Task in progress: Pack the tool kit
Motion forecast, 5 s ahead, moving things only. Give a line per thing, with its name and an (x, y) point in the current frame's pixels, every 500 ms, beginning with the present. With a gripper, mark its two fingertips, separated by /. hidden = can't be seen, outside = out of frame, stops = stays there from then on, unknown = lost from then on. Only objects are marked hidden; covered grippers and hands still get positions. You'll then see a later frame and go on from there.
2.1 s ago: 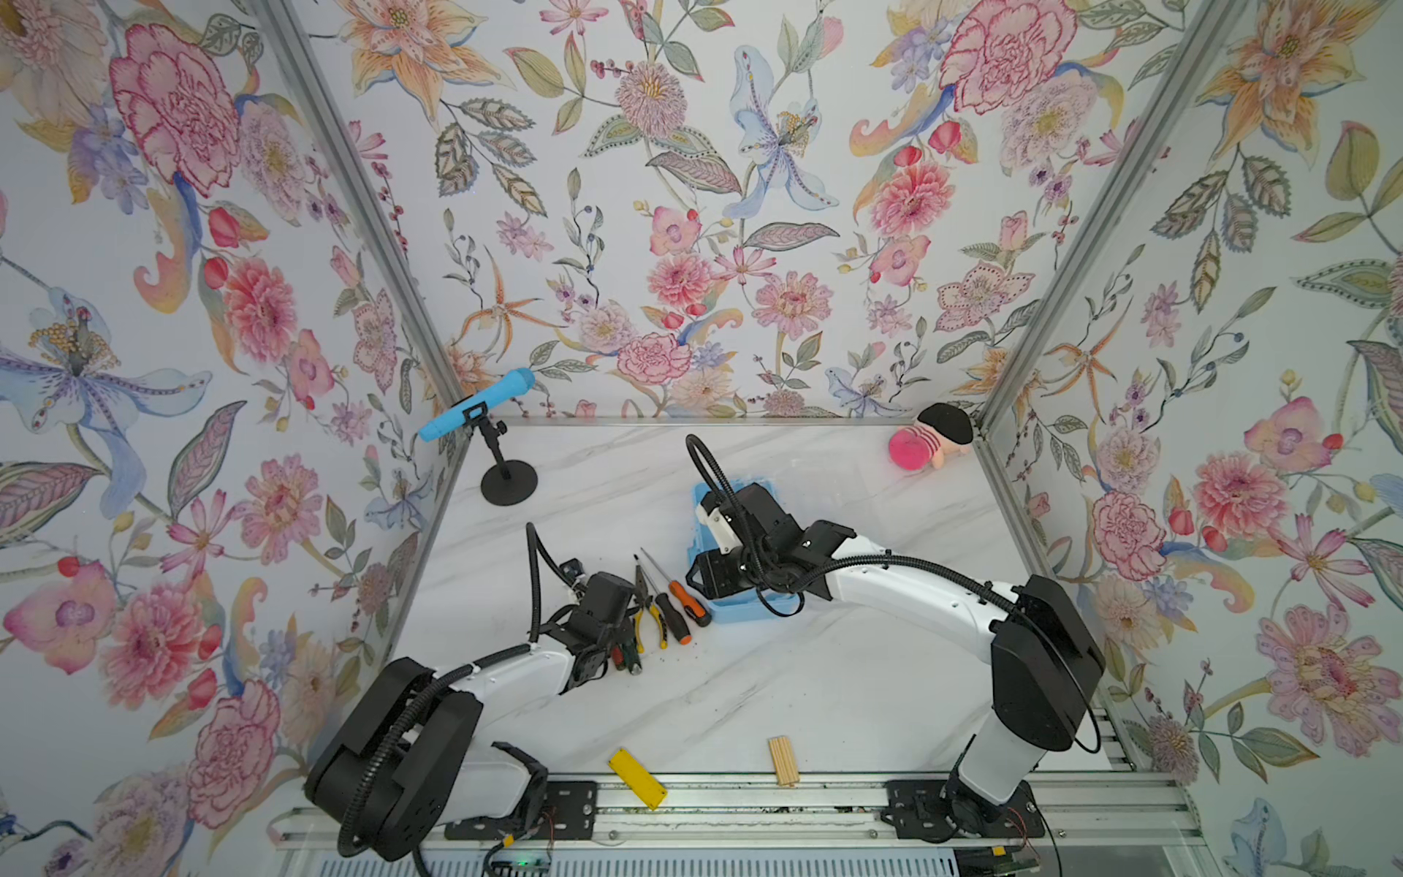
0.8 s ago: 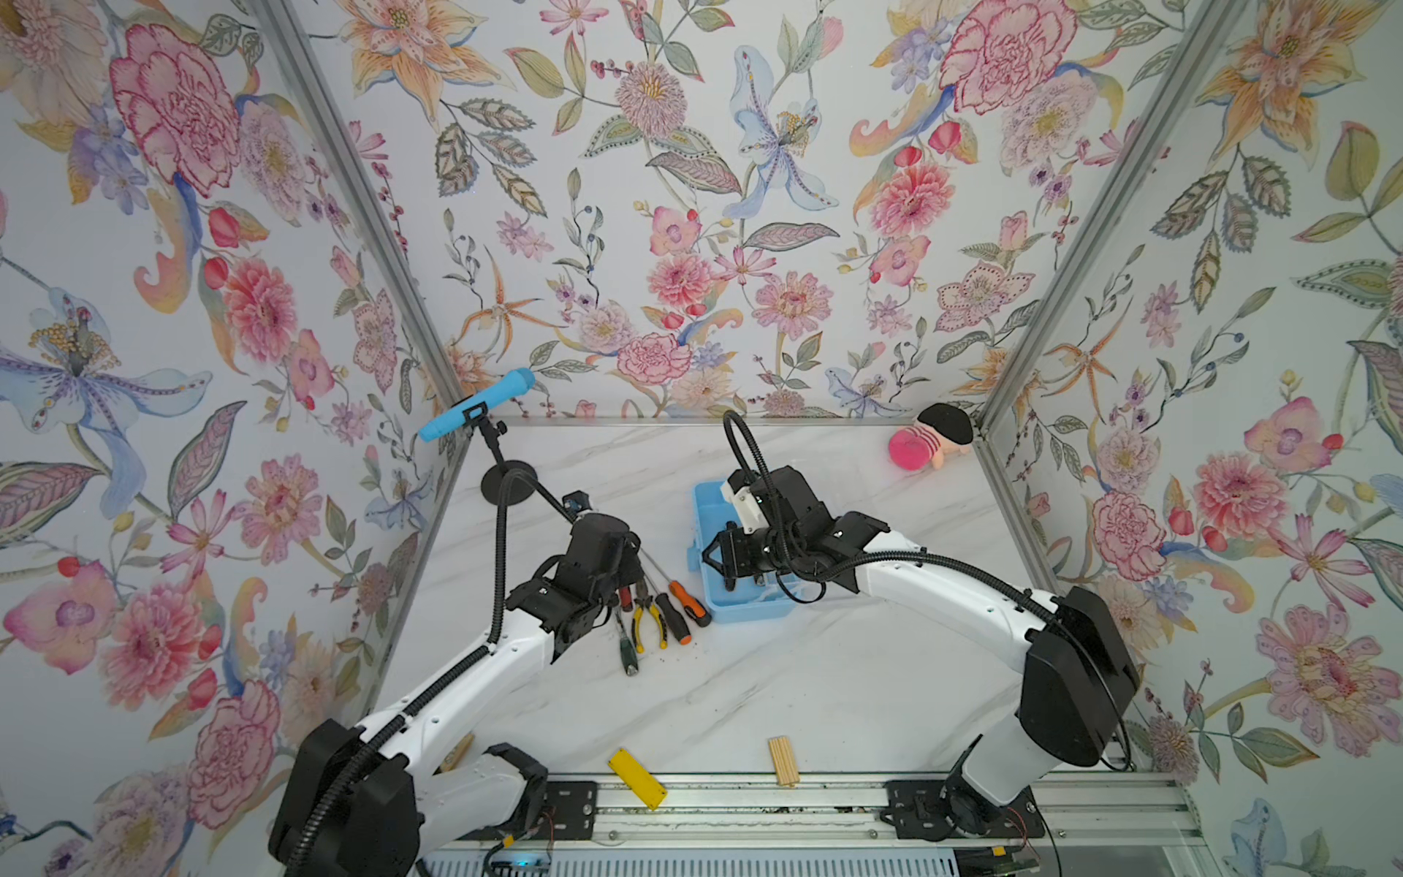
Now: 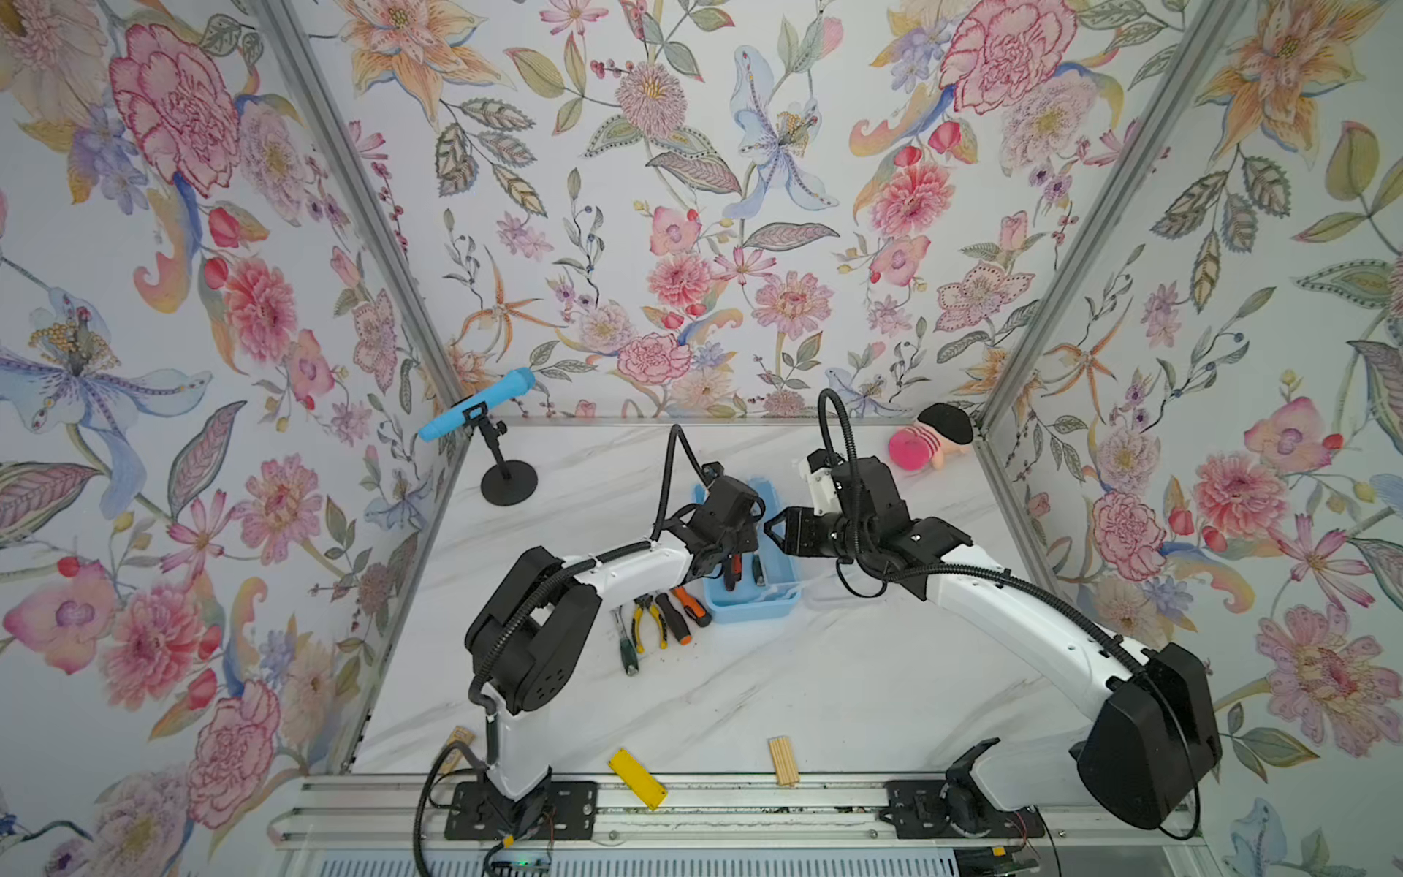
robot's left gripper: (735, 525)/(740, 524) (737, 529)/(742, 527) (739, 528)/(750, 526) (716, 510)/(732, 506) (607, 568)/(626, 558) (570, 604)/(586, 592) (567, 607)/(579, 594) (571, 619)/(582, 607) stops
robot's right gripper: (765, 527)/(786, 528) (769, 535)/(790, 537) (766, 536)/(787, 537) (753, 522)/(776, 521) (686, 569)/(708, 560) (611, 613)/(632, 601) (611, 616)/(628, 606) (610, 621)/(626, 610) (614, 618)/(629, 607) (612, 624)/(623, 616) (615, 617)/(619, 615)

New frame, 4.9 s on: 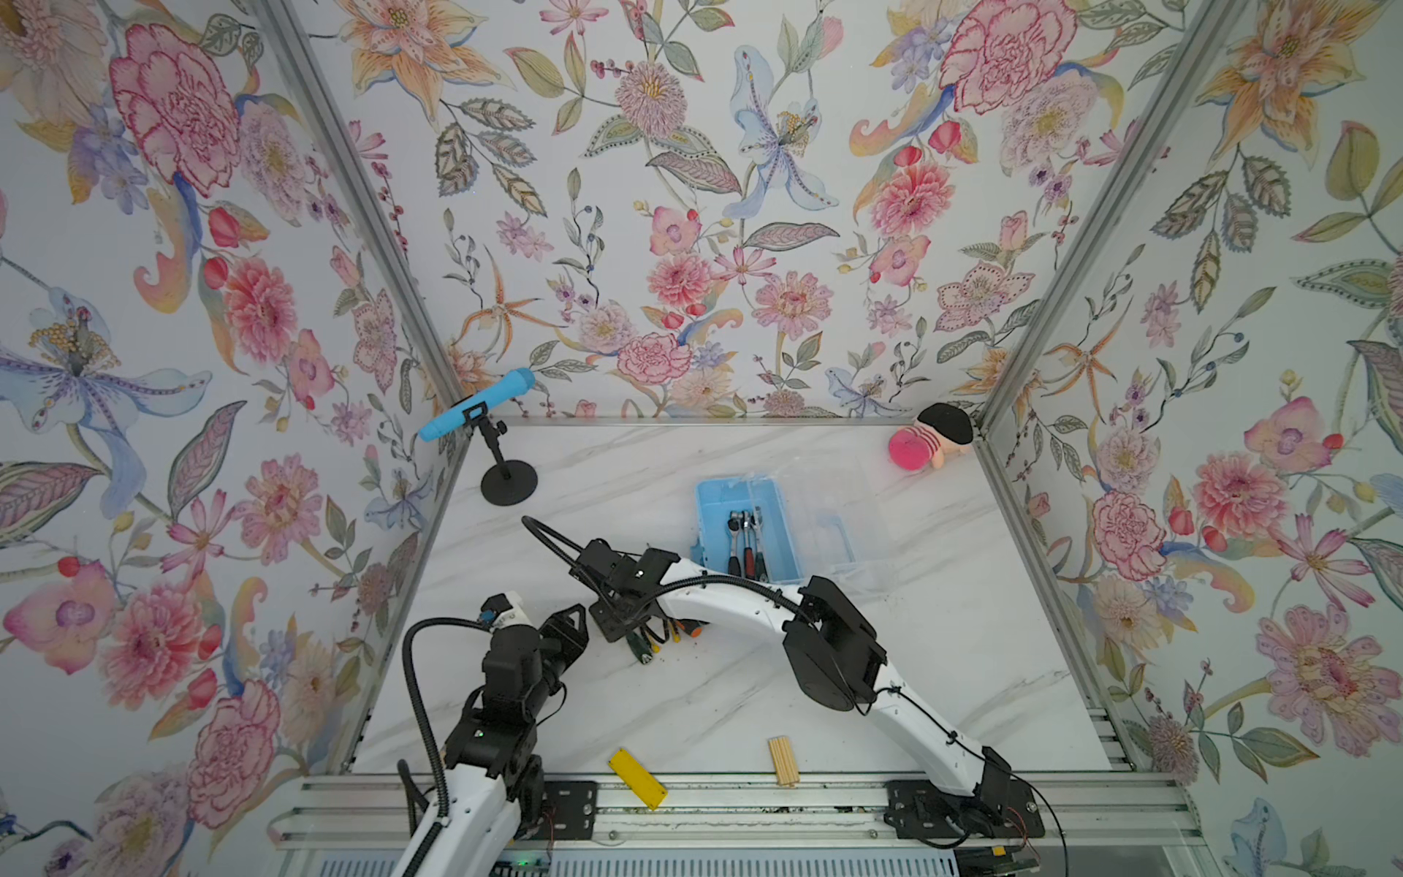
green-handled ratchet: (627, 629) (631, 618) (690, 553) (708, 540) stops
robot's left gripper: (571, 620)/(582, 608) (570, 609)/(581, 598) (580, 593)/(593, 583) (617, 575)/(631, 567) (628, 584)/(643, 576) (621, 605)/(639, 597) (621, 609)/(640, 601) (628, 627)/(649, 621) stops
robot's right gripper: (615, 618)/(619, 615) (618, 605)/(623, 603) (666, 527)/(670, 525) (724, 520)/(728, 519) (712, 524)/(716, 524) (711, 524)/(716, 524) (704, 527)/(715, 526) (692, 506)/(708, 502) (708, 526)/(723, 523) stops

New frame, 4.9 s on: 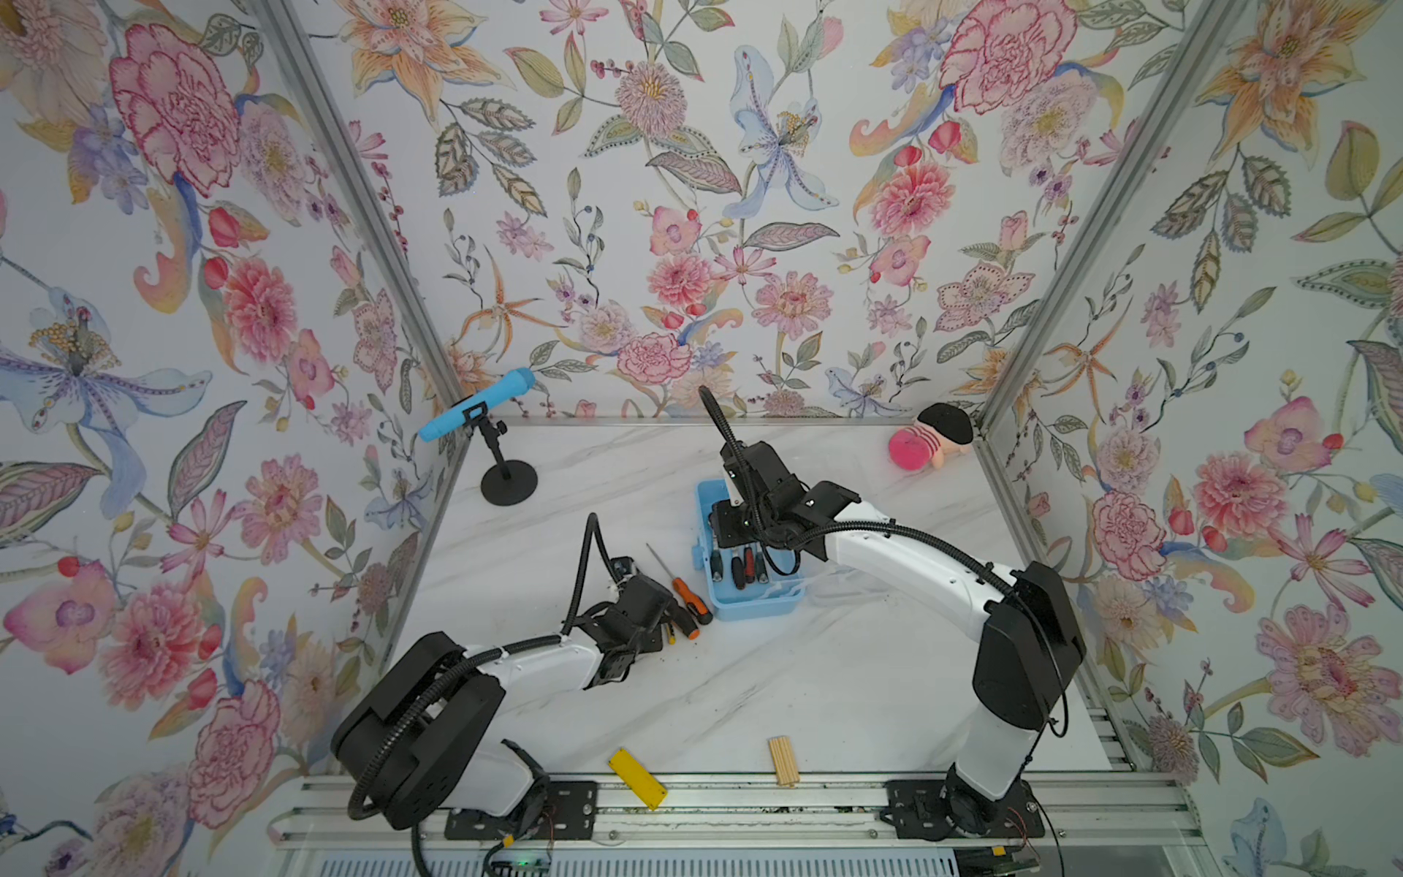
yellow-handled pliers: (651, 612) (649, 612) (675, 568) (749, 538) (787, 521) (789, 523) (789, 524) hidden hidden (789, 524) (789, 524)
robot's left gripper: (632, 624)/(643, 623) (633, 624)/(640, 623) (657, 571)/(664, 571) (743, 529)/(750, 530) (774, 517)/(781, 518) (777, 529)/(783, 530) (766, 525)/(784, 527) (656, 575)/(676, 572) (628, 611)/(646, 604) stops
robot's right gripper: (712, 522)/(727, 519) (716, 520)/(731, 518) (743, 504)/(759, 502) (814, 488)/(830, 490) (822, 502)/(838, 504) (823, 504)/(839, 506) (816, 504)/(837, 507) (722, 520)/(747, 513) (667, 564)/(686, 551) (668, 586)/(688, 572) (667, 589)/(686, 575)

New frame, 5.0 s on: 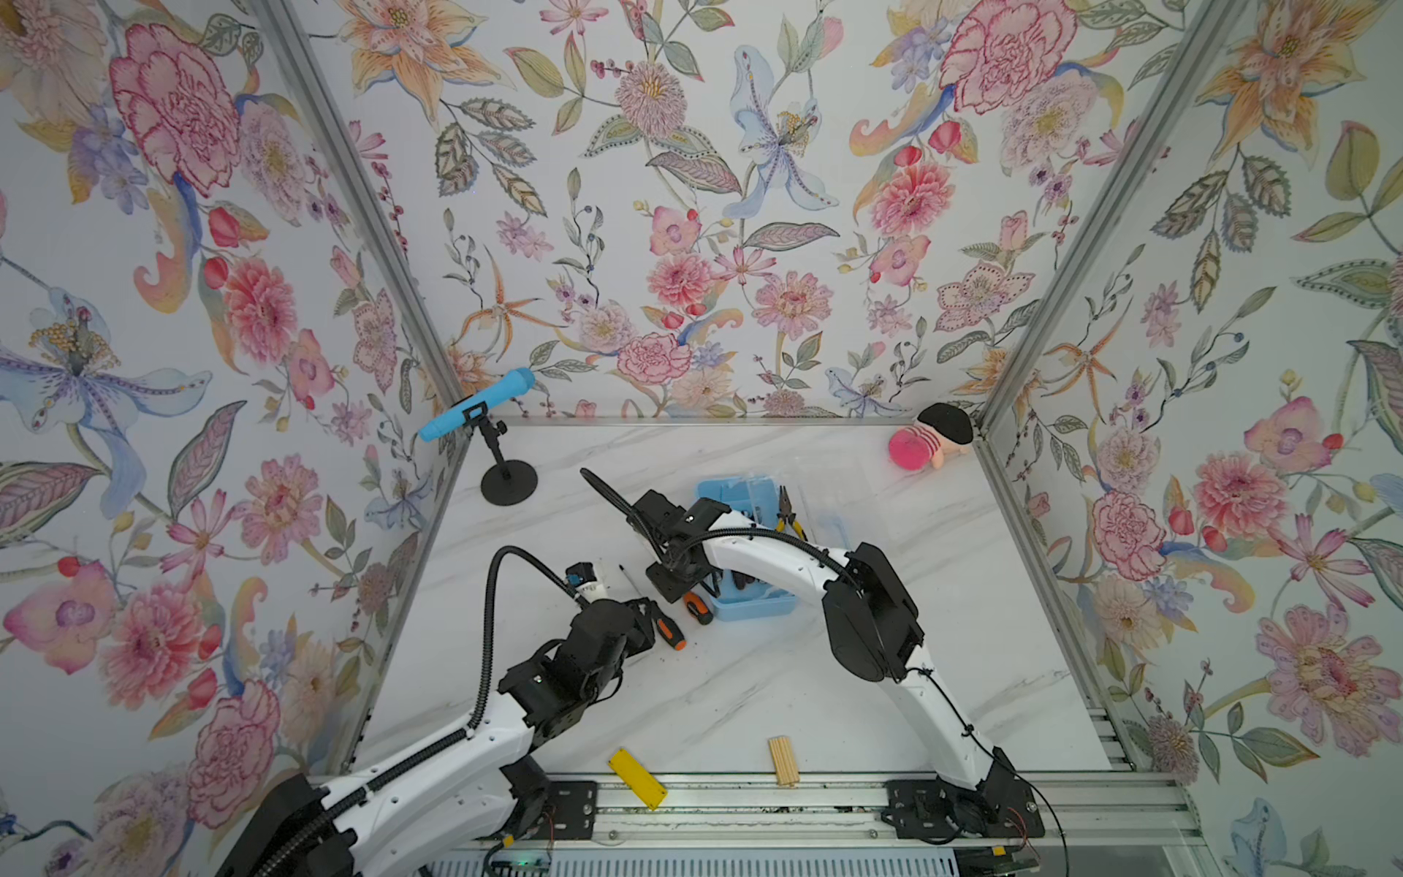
orange-handled screwdriver: (682, 585) (682, 585) (681, 586) (680, 588) (695, 522) (764, 514) (827, 516) stops
robot's right gripper: (666, 590)/(685, 575) (666, 588)/(683, 575) (668, 595)/(681, 584) (671, 592)/(679, 585) (679, 523)/(689, 518) (784, 482)/(795, 479) (822, 506)/(833, 504) (822, 515)/(833, 513) (816, 516)/(831, 513) (753, 504)/(778, 494) (661, 603)/(686, 583)

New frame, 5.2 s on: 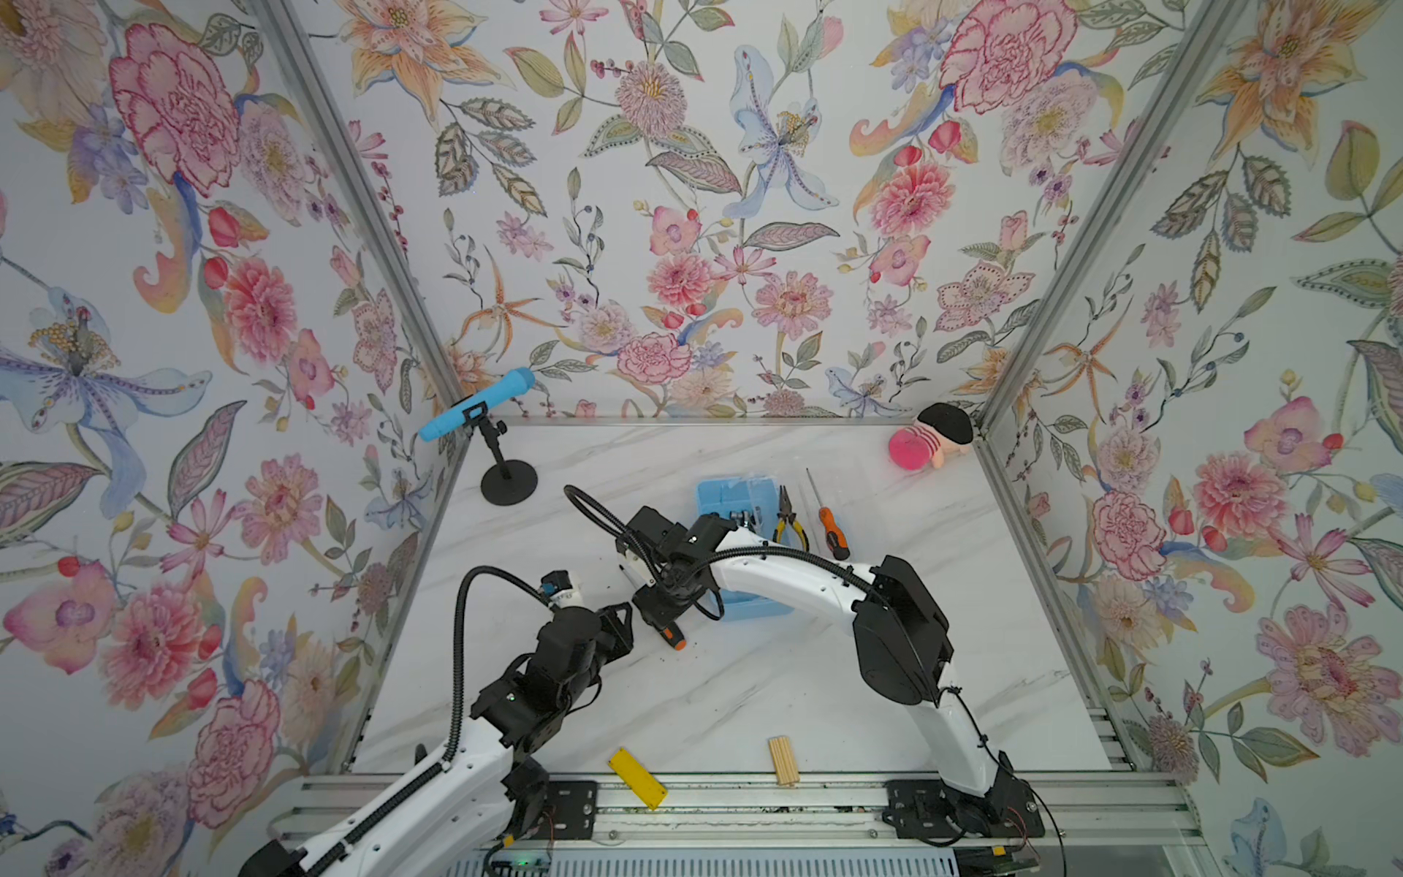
black screwdriver with orange cap: (653, 607) (653, 607) (653, 607) (656, 606) (663, 567) (749, 504) (843, 478) (862, 501) (862, 514) stops
robot's left gripper: (615, 614)/(629, 607) (615, 616)/(629, 608) (614, 617)/(628, 609) (611, 614)/(625, 607) (611, 597)/(625, 590) (634, 570)/(648, 565) (665, 539)/(678, 535) (676, 532)/(689, 529) (681, 526)/(697, 522) (689, 515)/(706, 511) (696, 512)/(713, 509)
robot's right gripper: (646, 619)/(669, 600) (643, 617)/(663, 600) (646, 617)/(663, 603) (652, 614)/(660, 607) (654, 590)/(663, 585) (730, 491)/(740, 488) (852, 475)/(862, 474) (857, 516)/(867, 514) (858, 519)/(868, 518) (860, 505)/(884, 503) (903, 532)/(932, 543)

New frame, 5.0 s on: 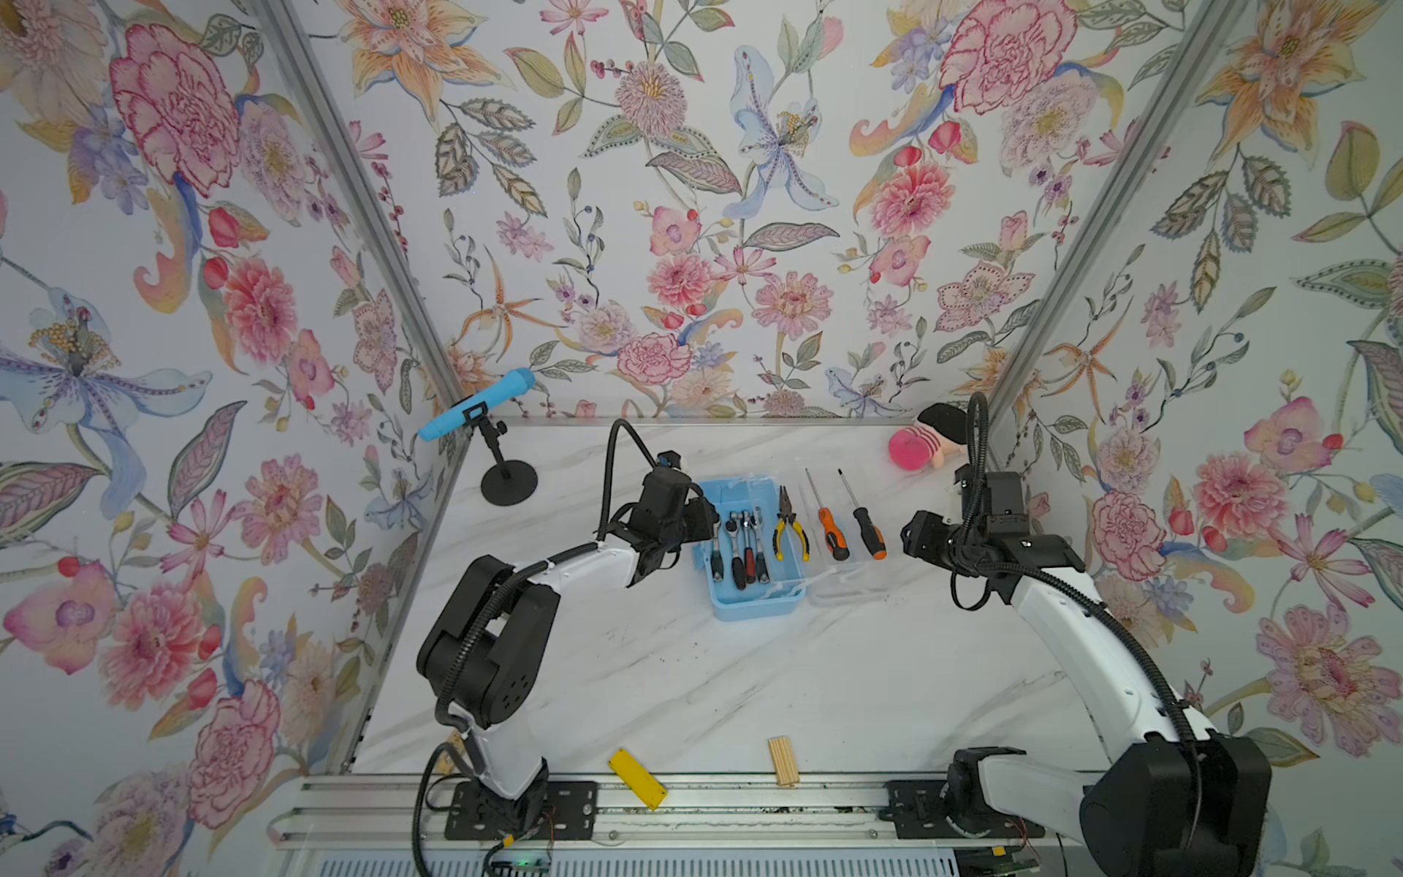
yellow-handled pliers: (789, 524) (789, 524) (789, 524) (787, 522) (777, 519) (765, 515) (741, 523) hidden hidden hidden hidden
orange-handled screwdriver: (827, 517) (827, 517) (827, 517) (827, 516) (810, 509) (791, 502) (752, 510) hidden hidden hidden hidden
black screwdriver with orange cap: (862, 515) (862, 515) (862, 515) (860, 513) (844, 508) (827, 502) (787, 508) hidden hidden hidden hidden
blue toolbox with clear lid: (789, 542) (789, 542) (789, 542) (787, 540) (781, 535) (774, 531) (752, 533) (745, 538) stops
robot's left gripper: (696, 512)/(713, 509) (686, 503)/(702, 499) (695, 503)/(710, 500) (699, 510)/(711, 508) (698, 504)/(706, 503) (697, 505)/(705, 503) (694, 507)/(702, 505) (695, 509)/(704, 507) (694, 512)/(704, 510) (694, 516)/(702, 513) (672, 547)/(687, 544)
robot's right gripper: (903, 532)/(932, 543) (897, 573)/(921, 587) (888, 578)/(904, 588) (887, 577)/(890, 578) (882, 574)/(884, 575) (881, 543)/(884, 544) (829, 518)/(832, 517) (772, 525)/(779, 522) (733, 548)/(745, 543) (724, 548)/(741, 542) (727, 510)/(750, 506)

